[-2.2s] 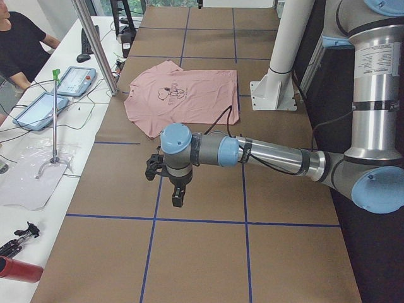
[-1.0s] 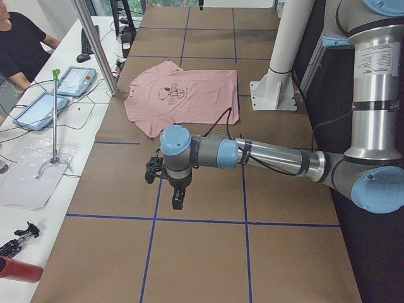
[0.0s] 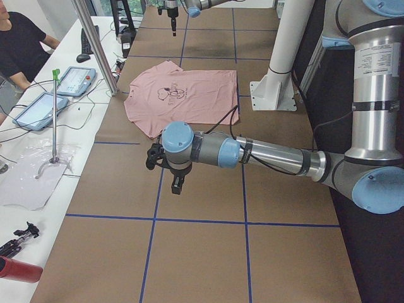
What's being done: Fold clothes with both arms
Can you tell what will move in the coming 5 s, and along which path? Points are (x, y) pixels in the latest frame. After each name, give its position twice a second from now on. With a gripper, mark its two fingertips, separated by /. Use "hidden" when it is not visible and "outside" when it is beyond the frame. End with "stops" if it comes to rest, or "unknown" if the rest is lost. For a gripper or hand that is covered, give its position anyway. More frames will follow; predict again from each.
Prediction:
robot's left gripper: (179, 189)/(185, 167) (178, 185)/(185, 164) (178, 185)/(185, 164) (178, 185)/(185, 164) (178, 185)/(185, 164) (178, 184)/(185, 163) (178, 183)/(185, 162) (178, 181)/(185, 160) (178, 180)/(185, 159) (170, 171)/(177, 150) (159, 149)/(164, 131)
robot's right gripper: (174, 37)/(174, 33) (165, 56)/(168, 52) (166, 62)/(169, 58) (166, 62)/(168, 58) (167, 62)/(168, 59) (167, 62)/(168, 60) (166, 62)/(166, 62) (161, 65)/(161, 65) (161, 77)/(161, 77) (159, 79)/(160, 75) (165, 66)/(167, 61)

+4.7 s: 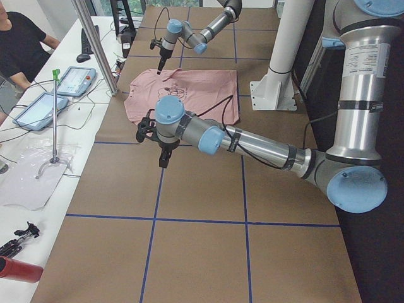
robot's left gripper: (165, 164)/(172, 144) (157, 143)/(161, 127) (149, 138)/(152, 125) (151, 141)/(153, 131) (152, 136)/(152, 135) (150, 120)/(150, 120) (155, 106)/(155, 106) (151, 106)/(151, 106) (164, 103)/(165, 92) (182, 107)/(182, 95) (184, 109)/(183, 97)
robot's right gripper: (159, 75)/(161, 69) (169, 61)/(171, 56) (174, 54)/(177, 50) (175, 55)/(177, 51) (175, 55)/(176, 51) (175, 55)/(177, 51) (175, 55)/(177, 51) (175, 56)/(177, 51) (178, 61)/(181, 57) (205, 72)/(210, 70) (228, 72)/(233, 68)

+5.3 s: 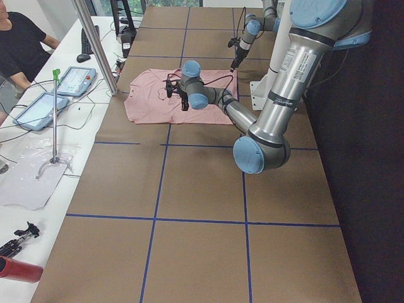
robot's left gripper: (183, 110)/(182, 98) (183, 110)/(182, 98) (183, 110)/(182, 98) (186, 107)/(184, 95) (212, 106)/(208, 95) (231, 116)/(226, 106) (235, 122)/(229, 114) (236, 124)/(232, 117) (235, 120)/(235, 120) (242, 110)/(242, 110) (231, 101)/(231, 101)
robot's right gripper: (231, 72)/(236, 68) (232, 74)/(236, 70) (232, 74)/(235, 71) (234, 72)/(234, 72) (235, 71)/(235, 71) (235, 71)/(235, 70) (235, 71)/(235, 70) (235, 71)/(236, 71) (236, 71)/(236, 71) (244, 66)/(244, 66) (231, 60)/(231, 60)

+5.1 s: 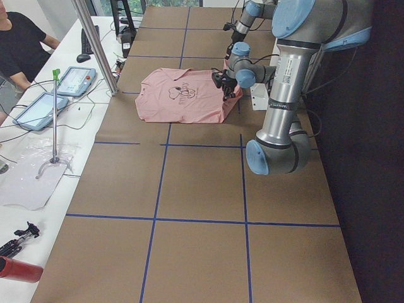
pink T-shirt: (187, 95) (179, 95) (171, 95) (167, 95) (167, 96) (167, 96) (167, 96) (167, 96) (167, 96) (167, 96) (177, 92)
robot's left gripper: (225, 100)/(225, 100) (184, 106)/(184, 106) (155, 101)/(154, 101) (141, 105)/(141, 105) (139, 111)/(139, 107) (141, 107)/(140, 101) (147, 107)/(147, 100) stops
robot's right gripper: (227, 60)/(227, 60) (187, 58)/(187, 58) (165, 54)/(165, 54) (157, 59)/(157, 59) (156, 66)/(157, 65) (156, 66)/(160, 63) (183, 66)/(187, 62) (196, 71)/(200, 67) (193, 71)/(197, 68) (193, 71)/(194, 70) (195, 68)/(195, 68)

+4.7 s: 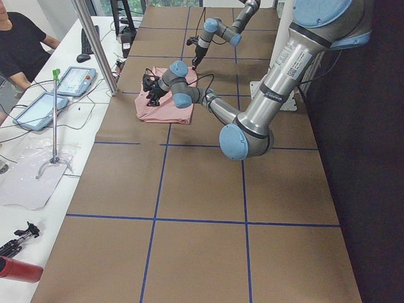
pink T-shirt: (167, 96) (182, 90) (198, 84) (212, 79) (220, 80) (220, 80) (220, 80) (220, 80) (220, 80) (219, 80) (216, 81)
robot's left gripper: (148, 106)/(148, 99) (149, 107)/(148, 100) (149, 105)/(148, 98) (151, 101)/(150, 94) (165, 95)/(163, 87) (196, 101)/(193, 94) (217, 107)/(215, 101) (218, 106)/(216, 100) (217, 108)/(216, 104) (213, 107)/(213, 107) (203, 106)/(203, 106)
robot's right gripper: (194, 70)/(194, 70) (197, 65)/(197, 65) (219, 53)/(219, 53) (253, 57)/(253, 56) (264, 66)/(265, 61) (233, 56)/(238, 52) (208, 44)/(213, 43) (204, 44)/(209, 42) stops

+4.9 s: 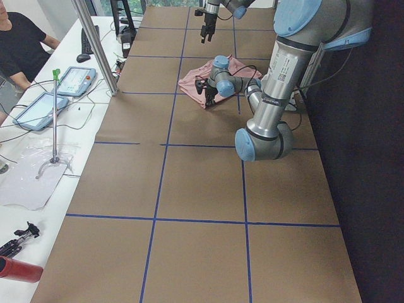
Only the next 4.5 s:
pink T-shirt: (218, 80) (204, 88) (195, 92) (186, 97) (181, 99) stops
robot's left gripper: (206, 106)/(206, 106) (170, 104)/(170, 104) (143, 107)/(143, 107) (147, 110)/(146, 105) (151, 112)/(150, 106) (152, 112)/(151, 106) (152, 112)/(151, 105) (152, 112)/(151, 105) (152, 111)/(151, 104) (159, 107)/(158, 100)
robot's right gripper: (203, 44)/(209, 42) (203, 44)/(209, 42) (202, 46)/(208, 44) (205, 64)/(211, 61) (212, 81)/(218, 77) (213, 84)/(218, 80) (213, 86)/(218, 82) (213, 86)/(217, 83) (215, 85)/(215, 84) (215, 82)/(216, 82)

